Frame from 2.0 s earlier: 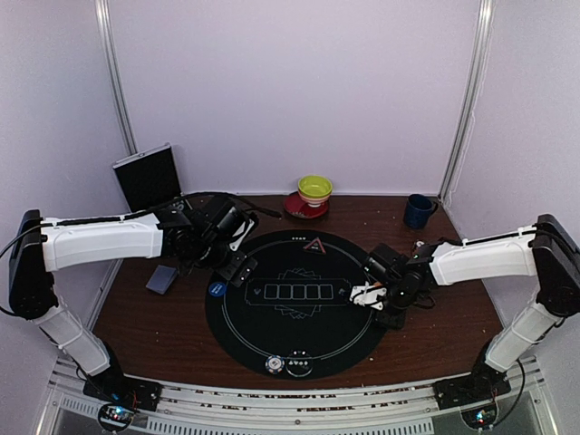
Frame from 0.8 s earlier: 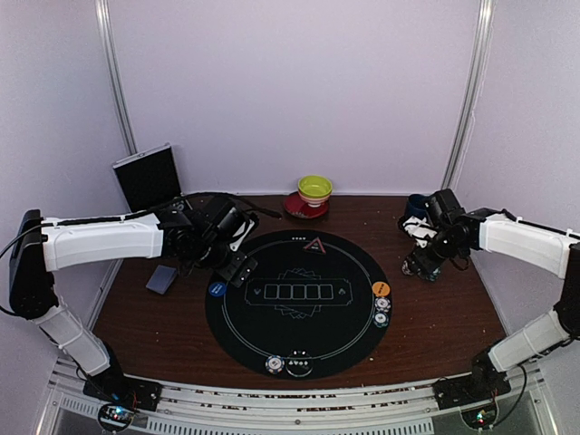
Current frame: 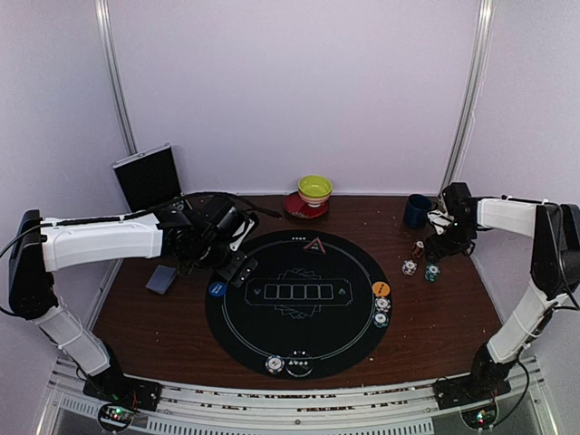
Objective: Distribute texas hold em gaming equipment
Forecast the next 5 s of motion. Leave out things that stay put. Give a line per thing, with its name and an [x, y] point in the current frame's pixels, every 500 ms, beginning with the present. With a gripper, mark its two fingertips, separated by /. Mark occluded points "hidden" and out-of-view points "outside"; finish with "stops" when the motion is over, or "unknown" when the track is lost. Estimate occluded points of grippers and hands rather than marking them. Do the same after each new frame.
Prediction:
robot's left gripper: [220, 249]/[251, 272] [221, 249]/[251, 272] [220, 249]/[251, 272] [221, 249]/[251, 272] [221, 249]/[251, 272] [220, 249]/[251, 272] [202, 236]/[235, 253] [176, 212]/[212, 223] stops
robot's right gripper: [426, 258]/[447, 250] [425, 265]/[442, 258] [426, 270]/[441, 264] [426, 272]/[439, 267] [427, 272]/[437, 268] [425, 261]/[435, 256] [357, 241]/[367, 231] [274, 320]/[277, 305] [258, 350]/[260, 334] [254, 367]/[255, 352] [254, 368]/[255, 352]

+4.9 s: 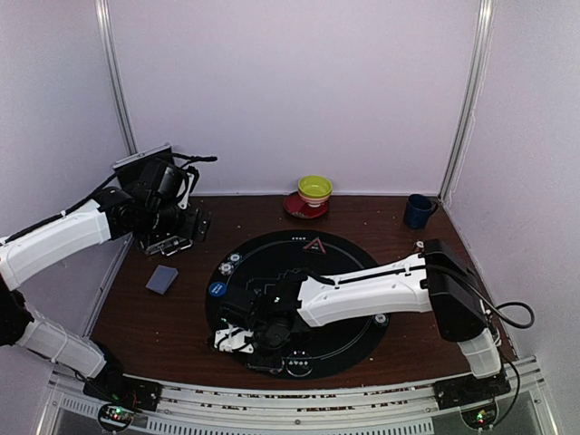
robot's left gripper: [173, 214]/[209, 224] [174, 214]/[209, 224] [175, 215]/[210, 225] [179, 219]/[214, 229] [191, 226]/[224, 236] [204, 255]/[235, 268] [204, 254]/[234, 267] stops
robot's right gripper: [254, 368]/[255, 353] [254, 369]/[255, 352] [253, 372]/[254, 342] [270, 292]/[284, 252] [375, 222]/[402, 206] [411, 228]/[438, 219] [414, 239]/[438, 232] [411, 246]/[433, 240] [412, 248]/[430, 243] stops

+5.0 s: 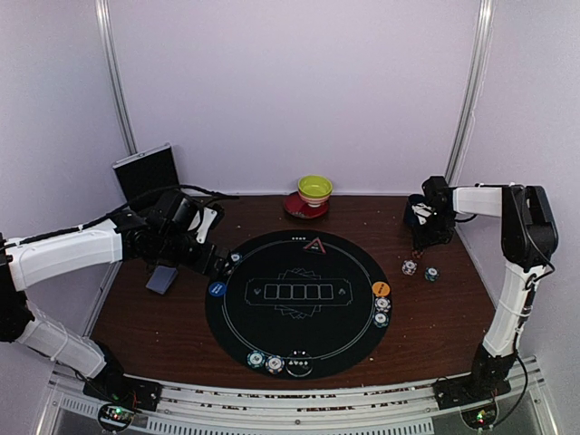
red and black poker chip stack: [420, 246] [420, 246] hidden hidden hidden hidden [266, 284] [266, 284] [266, 284] hidden hidden
robot's left gripper: [201, 251]/[232, 265] [201, 251]/[231, 265] [194, 246]/[225, 258] [183, 240]/[215, 250] [181, 238]/[213, 248] [179, 238]/[211, 247] [201, 258]/[230, 271] [255, 268]/[279, 286] [256, 276]/[278, 292] [255, 278]/[275, 293] [257, 278]/[272, 290]
robot's right gripper: [416, 247]/[427, 243] [417, 243]/[427, 240] [390, 227]/[401, 222] [304, 257]/[313, 248] [263, 287]/[270, 276] [261, 292]/[272, 273] [298, 256]/[318, 229] [353, 233]/[376, 216] [353, 226]/[377, 210] stops

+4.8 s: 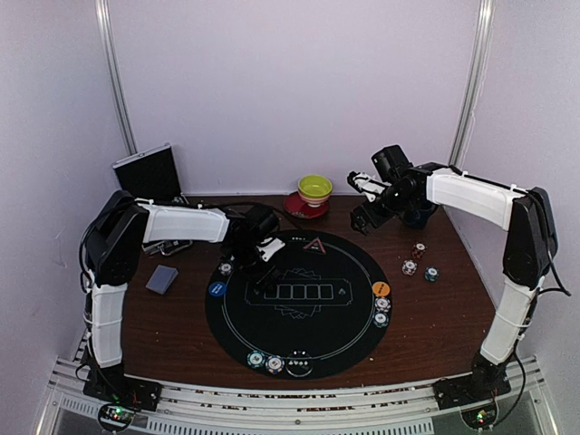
robot's left gripper: [256, 278]/[273, 291] [258, 279]/[270, 289] [261, 280]/[269, 287] [258, 271]/[266, 278] [260, 260]/[269, 266] [255, 277]/[264, 284] stops

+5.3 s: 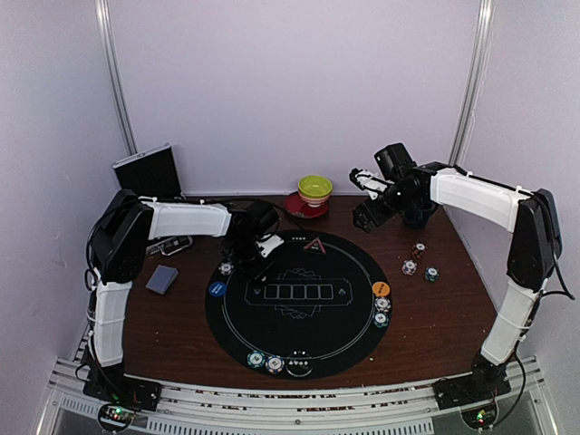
red and black poker chip stack: [261, 278] [259, 273] [257, 266] hidden hidden hidden hidden hidden [246, 248] stops
robot's left gripper: [258, 277]/[267, 284] [257, 274]/[265, 281] [255, 257]/[264, 263] [249, 239]/[258, 245] [245, 244]/[255, 250] [241, 246]/[250, 252] [240, 246]/[249, 252] [233, 238]/[256, 254] [246, 201]/[275, 217] [211, 244]/[242, 261] [203, 244]/[235, 261]
robot's right gripper: [356, 223]/[379, 207] [356, 223]/[379, 207] [356, 223]/[379, 207] [356, 223]/[379, 207] [356, 224]/[379, 207] [356, 224]/[379, 207] [356, 224]/[379, 207] [356, 224]/[379, 207] [360, 222]/[384, 205] [396, 214]/[423, 204] [409, 232]/[433, 225]

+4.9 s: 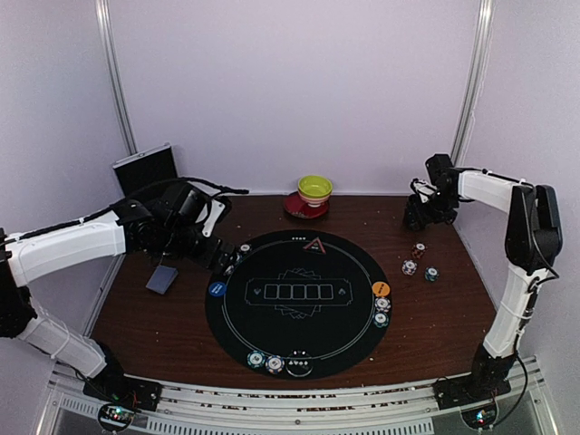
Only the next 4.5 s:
robot's right gripper: [409, 226]/[434, 218] [415, 243]/[437, 237] [415, 247]/[436, 241] [409, 247]/[430, 241] [411, 249]/[429, 243] [412, 249]/[428, 243] [413, 250]/[427, 245] [414, 250]/[426, 246] [414, 249]/[425, 246] [415, 242]/[425, 239]

